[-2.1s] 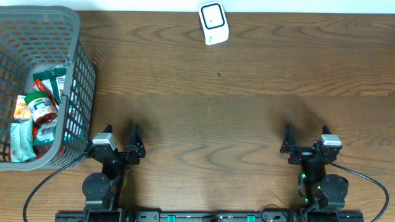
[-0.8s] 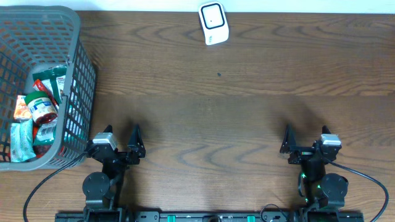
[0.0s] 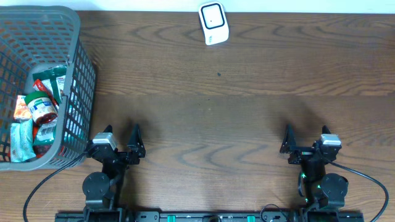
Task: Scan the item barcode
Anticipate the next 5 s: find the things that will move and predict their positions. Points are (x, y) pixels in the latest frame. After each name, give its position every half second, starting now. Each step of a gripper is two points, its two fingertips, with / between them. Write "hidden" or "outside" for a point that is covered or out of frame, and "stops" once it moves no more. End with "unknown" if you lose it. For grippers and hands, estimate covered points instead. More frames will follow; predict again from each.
robot's left gripper: (113, 129)/(139, 130) (118, 128)/(144, 131) (117, 132)/(147, 137) (86, 71)/(126, 67) (29, 58)/(80, 42) outside/(14, 52) outside/(10, 65) (8, 104)/(34, 84) (22, 106)/(40, 92) (23, 103)/(43, 87) (23, 105)/(46, 87)
robot's right gripper: (290, 125)/(322, 127) (290, 125)/(322, 127) (291, 125)/(323, 127) (308, 112)/(345, 116) (304, 73)/(343, 75) (283, 78)/(314, 83) (279, 82)/(309, 87) stops

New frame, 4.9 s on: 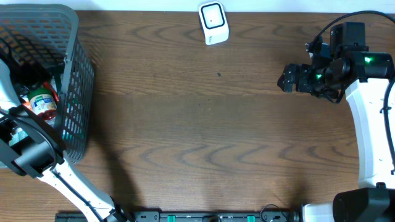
jar with green lid: (43, 104) (43, 104) (40, 99) hidden hidden (154, 51) (221, 65) (235, 89) (238, 99) (238, 105) (237, 109)
robot's left gripper: (20, 102)/(44, 84) (26, 104)/(43, 92) (20, 98)/(37, 85) outside/(1, 51) (16, 26)/(47, 14) (158, 29)/(182, 31) (226, 45)/(245, 54) (233, 76)/(248, 85) (238, 85)/(252, 94) (237, 91)/(251, 100) (237, 94)/(252, 104)
robot's right gripper: (280, 82)/(310, 88) (280, 82)/(310, 87) (280, 82)/(310, 87) (280, 81)/(310, 87) (285, 73)/(315, 79) (317, 67)/(347, 79) (328, 69)/(357, 83) stops

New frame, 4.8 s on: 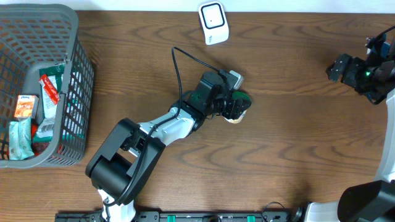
robot's left gripper: (238, 93)/(252, 102) (236, 95)/(252, 105) (228, 90)/(248, 102) (191, 97)/(215, 104) (152, 82)/(181, 83) (148, 82)/(180, 82) stops
robot's right gripper: (328, 69)/(357, 83) (328, 69)/(357, 83) (328, 69)/(357, 83) (328, 69)/(357, 83) (327, 69)/(355, 83) (275, 77)/(301, 82) (226, 99)/(257, 95) (225, 107)/(253, 104) (230, 109)/(247, 107) (235, 111)/(254, 100) (232, 103)/(261, 98)

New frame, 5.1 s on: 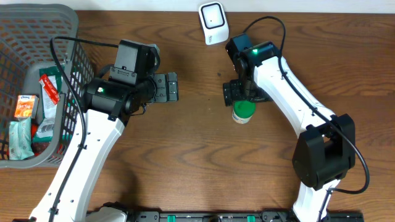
jar with green lid: (244, 110) (244, 110) (243, 109) (246, 108) (246, 108) (249, 107) (250, 107) (254, 107) stops
robot's right gripper: (231, 103)/(261, 101) (231, 108)/(255, 112) (236, 114)/(258, 106) (230, 107)/(259, 104) (227, 96)/(255, 104) (233, 98)/(262, 106) (238, 109)/(262, 117) (246, 111)/(269, 104) (239, 102)/(269, 105) (243, 100)/(265, 110) (246, 102)/(263, 109)

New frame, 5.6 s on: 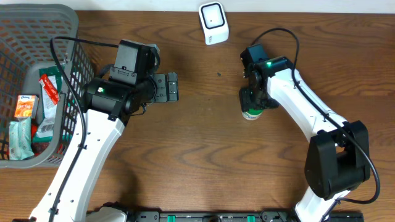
robot's right gripper: (246, 108)/(264, 105) (241, 102)/(270, 96) (239, 102)/(266, 112) (244, 107)/(260, 114) (244, 108)/(260, 106) (240, 100)/(261, 90) (240, 95)/(270, 102) (239, 89)/(257, 108) (244, 95)/(259, 109) (246, 97)/(259, 107) (252, 103)/(269, 104)

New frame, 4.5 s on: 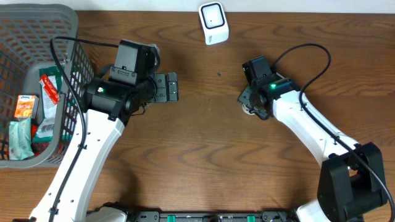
robot's right gripper: (246, 97)/(259, 107) (252, 103)/(269, 104) (250, 84)/(278, 96) (249, 89)/(271, 101) (250, 97)/(268, 105) (246, 109)/(264, 107) (247, 88)/(270, 102) (251, 86)/(267, 104) (253, 92)/(267, 103) (249, 102)/(266, 103) (243, 105)/(269, 100)

